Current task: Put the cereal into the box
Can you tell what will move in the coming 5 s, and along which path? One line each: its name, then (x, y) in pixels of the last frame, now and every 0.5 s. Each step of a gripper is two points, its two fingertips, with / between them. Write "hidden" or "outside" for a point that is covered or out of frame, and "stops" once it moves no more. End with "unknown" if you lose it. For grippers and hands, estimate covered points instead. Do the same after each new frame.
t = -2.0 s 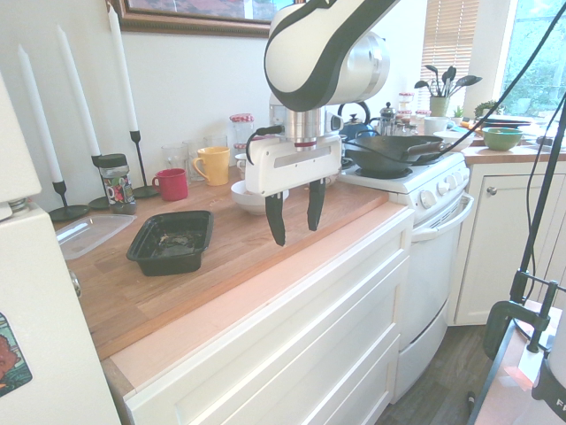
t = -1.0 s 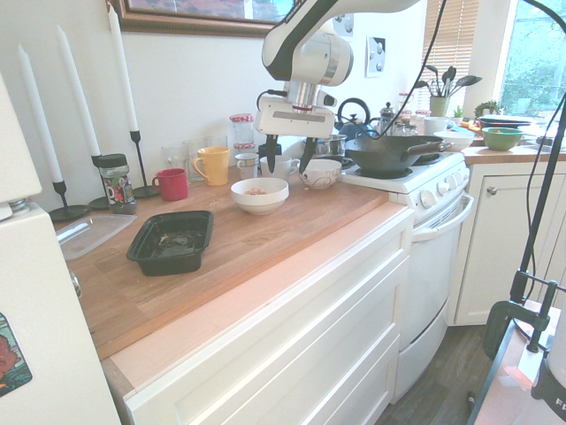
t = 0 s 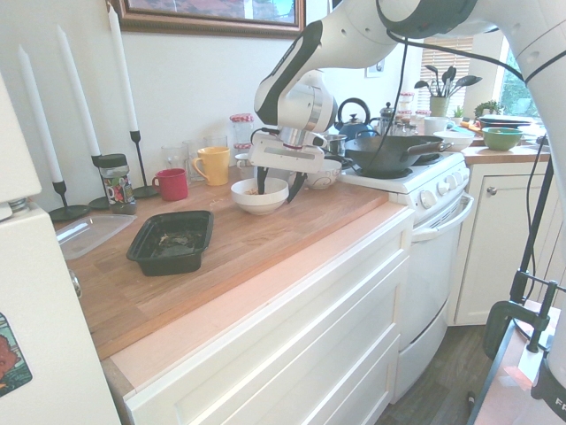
white bowl: (260, 196) (258, 196) (255, 195) (252, 193) (250, 189) (242, 174) (222, 163) (201, 170) (194, 177) stops
tan cereal pieces: (256, 193) (254, 193) (253, 192) (251, 191) (249, 188) (240, 174) (220, 164) (200, 174) (192, 184) (191, 189) (189, 192)
robot gripper: (261, 197)/(288, 202) (266, 196)/(285, 199) (269, 193)/(281, 196) (268, 189)/(278, 191) (266, 182)/(275, 185) (258, 164)/(267, 165) (238, 153)/(247, 152) (217, 161)/(225, 158) (208, 167)/(215, 162) (205, 165)/(211, 159) (200, 161)/(205, 156)

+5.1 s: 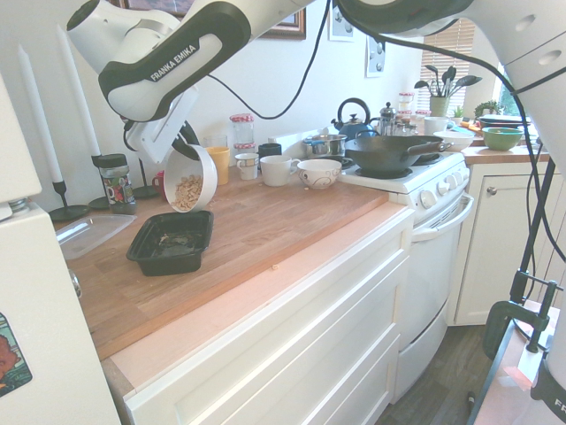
white bowl: (190, 179) (182, 176) (177, 174) (177, 174) (181, 178) (180, 182) (177, 179) (180, 177) (180, 151) (203, 133) (219, 146)
tan cereal pieces: (188, 192) (181, 198) (175, 213) (172, 234) (177, 239) stops
robot gripper: (198, 160)/(203, 155) (188, 154)/(193, 149) (181, 150)/(186, 145) (177, 149)/(183, 143) (178, 154)/(184, 148) (176, 158)/(181, 152) (173, 157)/(179, 151) (179, 154)/(183, 148) (182, 128)/(187, 122) (215, 121)/(221, 115) (232, 137)/(240, 133)

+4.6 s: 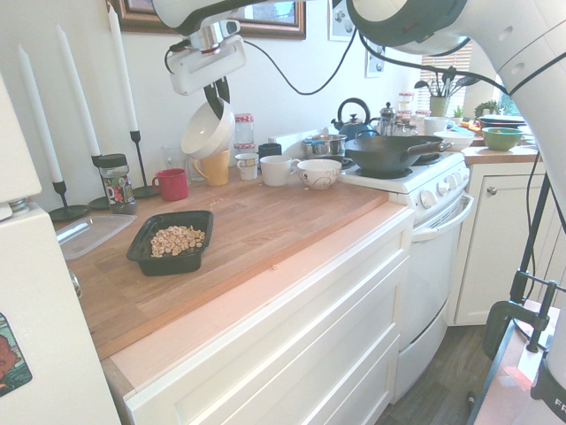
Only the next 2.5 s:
white bowl: (208, 129) (222, 150) (236, 171) (250, 191) (251, 195) (251, 197)
robot gripper: (221, 120)/(228, 113) (235, 142)/(243, 138) (249, 164)/(258, 163) (263, 187)/(272, 188) (262, 192)/(274, 192) (261, 197)/(276, 196)

